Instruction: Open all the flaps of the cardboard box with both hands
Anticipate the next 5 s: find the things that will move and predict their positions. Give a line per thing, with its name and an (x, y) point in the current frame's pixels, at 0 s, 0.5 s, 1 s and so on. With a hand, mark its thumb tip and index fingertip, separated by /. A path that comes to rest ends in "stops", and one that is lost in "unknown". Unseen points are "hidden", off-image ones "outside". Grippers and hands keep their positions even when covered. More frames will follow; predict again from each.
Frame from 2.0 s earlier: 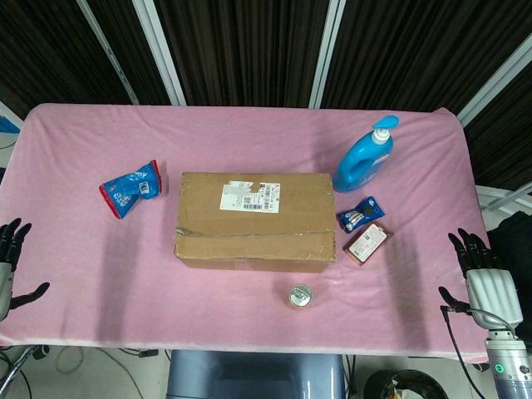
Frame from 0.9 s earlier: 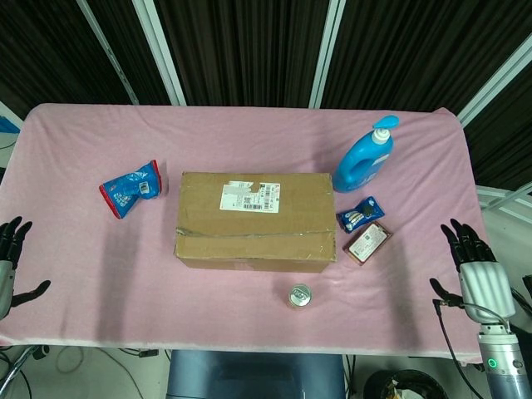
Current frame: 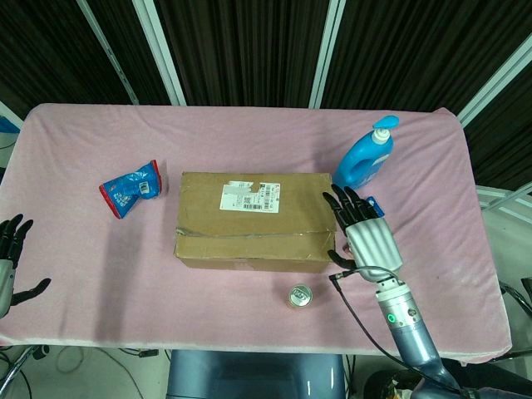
left robot hand: (49, 280)/(32, 221) (52, 280)/(34, 221) (52, 280)/(34, 221) (52, 280)/(33, 221) (52, 280)/(32, 220) (52, 281)/(33, 221) (55, 280)/(42, 220) (82, 259)/(85, 209) (140, 215)/(162, 183) (184, 191)/(209, 168) (202, 191)/(222, 174)
right robot hand: (329, 252)/(324, 194) (311, 244)/(305, 190) (308, 234)/(302, 183) (298, 202)/(293, 144) (288, 146)/(282, 89) (306, 141)/(305, 83) (365, 194)/(375, 135) (430, 250)/(446, 190) (436, 266)/(452, 209) stops

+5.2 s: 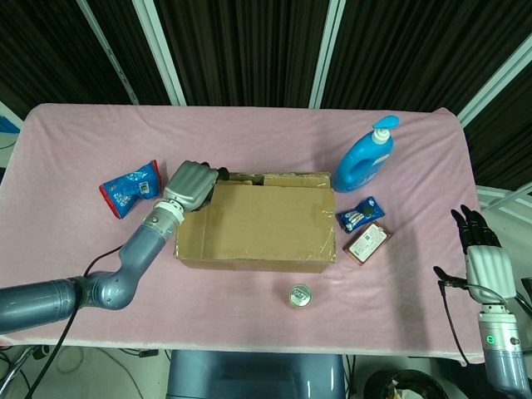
left robot hand: (209, 190)/(227, 177) (211, 187)/(230, 178) (210, 207)/(235, 200) (207, 241)/(235, 235) (196, 266)/(222, 252) (140, 257)/(150, 203) (55, 267)/(41, 216) (53, 272)/(37, 222) stops
right robot hand: (435, 268)/(452, 210) (434, 269)/(452, 212) (433, 270)/(450, 213) (433, 271)/(449, 215) (432, 273)/(448, 216) (430, 270)/(443, 213) (410, 252)/(414, 194) (335, 236)/(329, 202) (269, 231)/(255, 219) (259, 235)/(241, 223) (263, 235)/(249, 225)

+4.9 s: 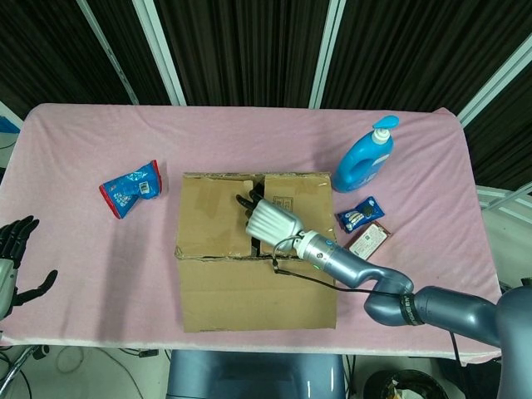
left robot hand: (56, 271)/(38, 220) (57, 271)/(39, 220) (57, 271)/(40, 221) (57, 273)/(41, 222) (56, 273)/(41, 223) (56, 273)/(41, 223) (55, 273)/(40, 223) (58, 272)/(45, 222) (92, 256)/(93, 211) (168, 219)/(198, 189) (231, 222)/(263, 202)
right robot hand: (262, 235)/(248, 226) (269, 231)/(255, 221) (280, 222)/(266, 211) (305, 212)/(290, 194) (337, 202)/(319, 180) (360, 202)/(340, 175) (381, 205)/(356, 173) (407, 211)/(382, 180) (429, 224)/(413, 187) (441, 249)/(446, 198) (438, 246)/(443, 195)

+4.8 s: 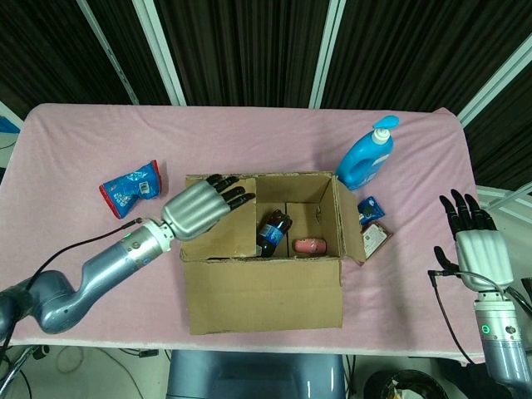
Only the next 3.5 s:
left robot hand: (218, 218)/(254, 195) (250, 230)/(275, 212) (253, 232)/(275, 218) (247, 223)/(271, 211) (209, 213)/(236, 198) (153, 214)/(177, 200) (98, 239)/(106, 204) (69, 262)/(63, 202)
right robot hand: (436, 247)/(441, 196) (439, 244)/(446, 193) (440, 243)/(449, 192) (439, 241)/(448, 191) (435, 243)/(443, 194) (431, 246)/(437, 197) (431, 261)/(437, 208) (433, 274)/(440, 218)

